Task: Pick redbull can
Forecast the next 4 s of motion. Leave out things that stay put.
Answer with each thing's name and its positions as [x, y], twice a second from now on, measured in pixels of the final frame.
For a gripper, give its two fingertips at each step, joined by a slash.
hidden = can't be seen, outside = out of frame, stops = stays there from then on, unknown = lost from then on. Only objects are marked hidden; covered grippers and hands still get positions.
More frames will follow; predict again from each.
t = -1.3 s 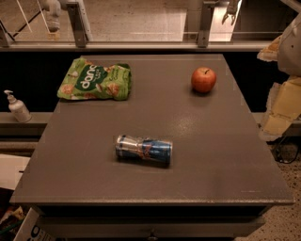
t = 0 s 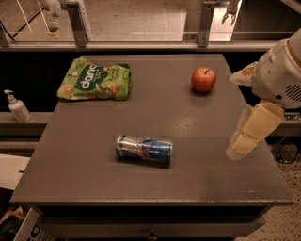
blue and silver Red Bull can: [144, 149] [144, 149] [144, 149] [144, 149] [144, 149] [144, 149] [140, 152] [142, 143] [147, 132]
robot gripper: [230, 79]/[230, 155] [213, 86]/[213, 164] [196, 93]/[196, 173] [177, 104]/[177, 184] [158, 115]/[159, 194] [141, 125]/[142, 197] [133, 137]/[133, 187] [134, 130]/[133, 161] [139, 120]/[137, 145]

